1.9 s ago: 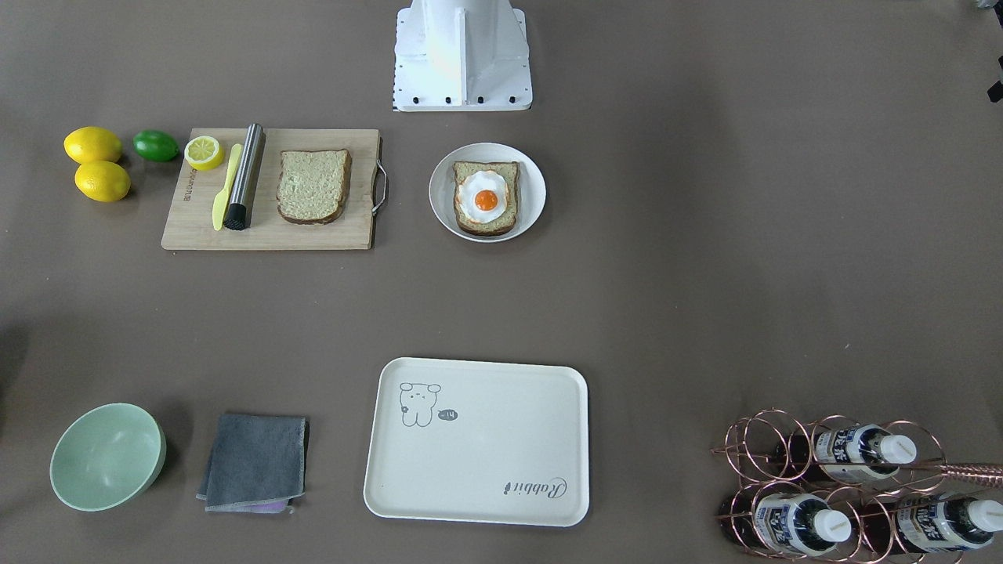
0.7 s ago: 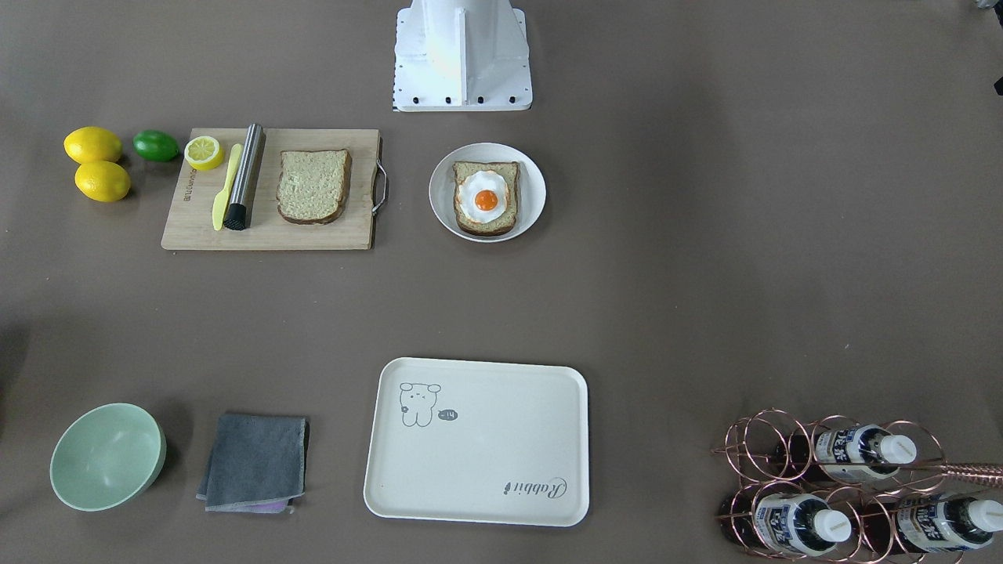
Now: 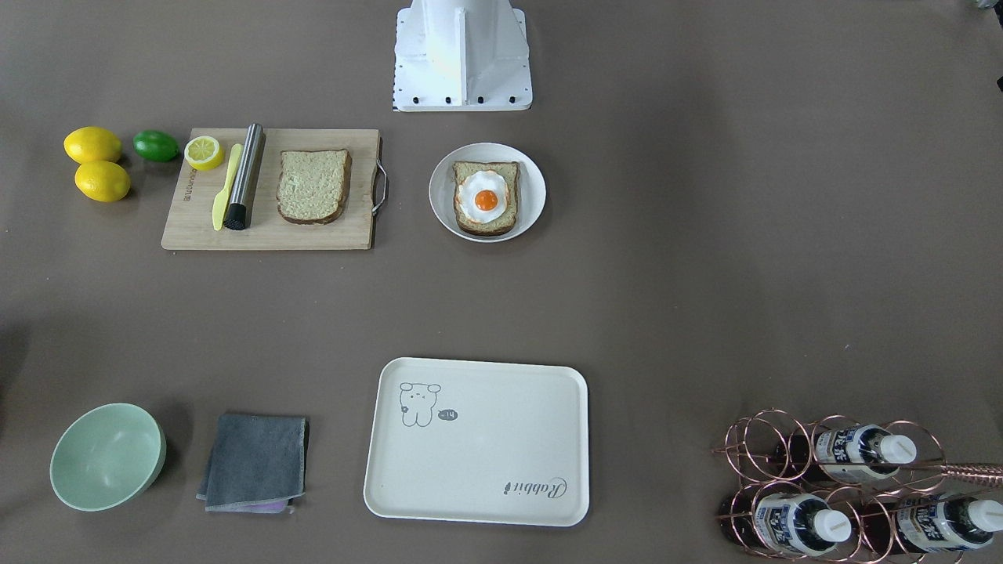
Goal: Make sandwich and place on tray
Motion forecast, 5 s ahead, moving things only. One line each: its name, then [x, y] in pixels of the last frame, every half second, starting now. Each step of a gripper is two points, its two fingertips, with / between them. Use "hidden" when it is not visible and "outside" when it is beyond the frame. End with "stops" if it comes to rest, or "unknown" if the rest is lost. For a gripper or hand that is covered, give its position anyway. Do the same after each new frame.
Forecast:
left gripper: outside outside outside outside [174, 177]/[121, 187] [228, 175]/[182, 183] [282, 172]/[243, 178] [308, 174]/[275, 179] [303, 180]/[276, 184] [300, 181]/[282, 185] [296, 181]/[288, 186]

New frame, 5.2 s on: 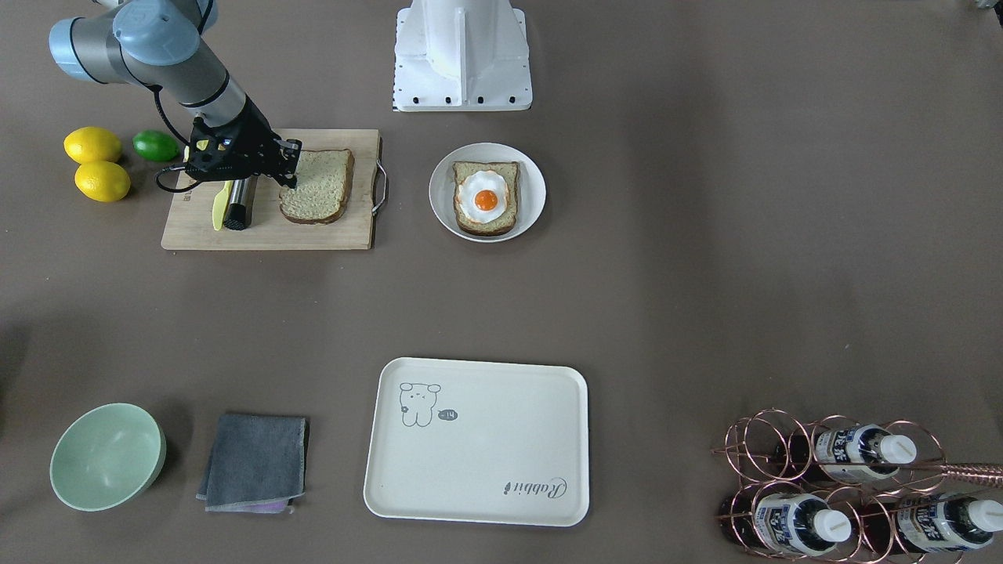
plain bread slice: [315, 186] [358, 178] [418, 167] [455, 167] [469, 176] [483, 185] stops
left gripper: [295, 182]/[290, 186] [336, 169]/[331, 175] [395, 156]/[390, 162] [432, 156]/[427, 163] [445, 166]/[441, 172] [459, 175]/[454, 182] [465, 178]/[460, 184] [467, 177]/[461, 184] [469, 175]/[462, 183] [396, 195]/[373, 204] [323, 214]/[283, 224]

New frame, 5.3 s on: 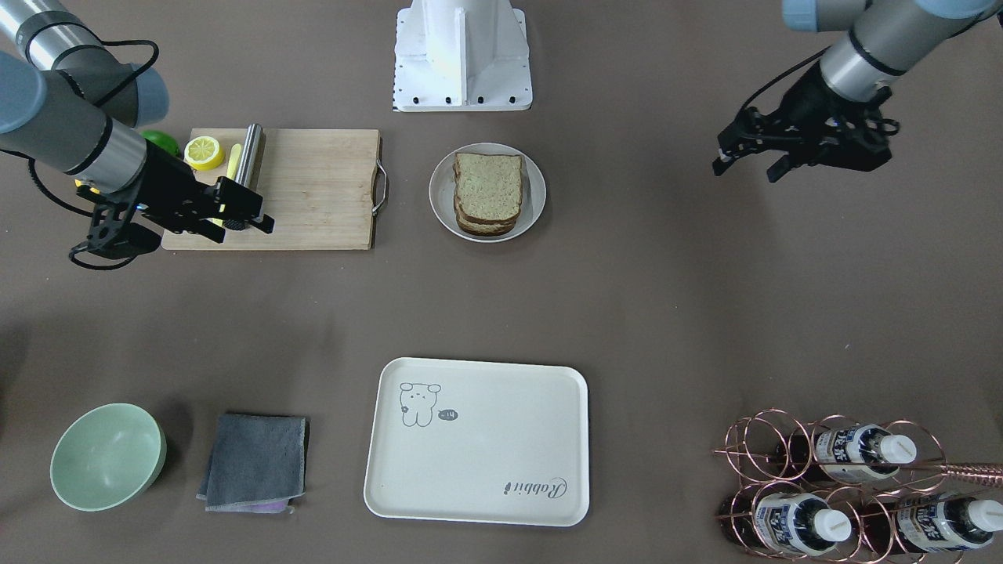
plain bread slice: [489, 188] [489, 188] [489, 188] [489, 188] [489, 188] [486, 188] [482, 190] [474, 196] [472, 224] [486, 308] [485, 355]
round white plate: [487, 191] [487, 191] [487, 191] [487, 191] [487, 191] [484, 192] [480, 195] [473, 201] [473, 229] [488, 311] [487, 358]
bread slice with fried egg: [486, 197] [486, 197] [486, 197] [486, 197] [485, 198] [483, 198] [479, 201] [473, 208] [473, 236] [488, 319] [487, 365]
left gripper: [273, 227]/[221, 238] [174, 230]/[122, 244] outside outside outside outside outside outside outside outside outside
right gripper: [716, 172]/[771, 179] [580, 182]/[632, 185] [563, 185]/[607, 188] [546, 187]/[581, 190] [531, 189]/[558, 192] [531, 186]/[545, 190] [530, 185]/[536, 190] [525, 188]/[531, 194] [528, 214]/[534, 220] [548, 296]/[554, 302] [547, 341]/[554, 348]

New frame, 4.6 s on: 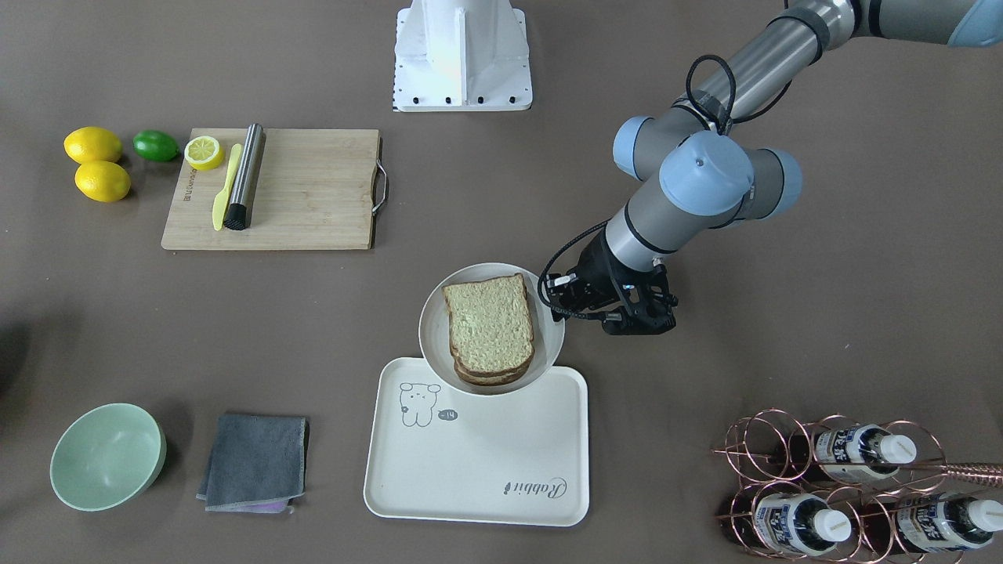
plain bread slice: [489, 324] [484, 363] [479, 401] [475, 439] stops
round white plate: [491, 327] [486, 366] [482, 405] [478, 442] stops
bread slice with fried egg: [491, 335] [486, 373] [481, 410] [477, 446] stops
right gripper: [552, 312]/[558, 318] [545, 348]/[553, 356] [539, 385]/[548, 393] [533, 420]/[544, 429] [539, 410]/[563, 420] [545, 401]/[581, 410] [579, 371]/[627, 381] [662, 304]/[723, 315] [845, 233]/[919, 251] outside outside

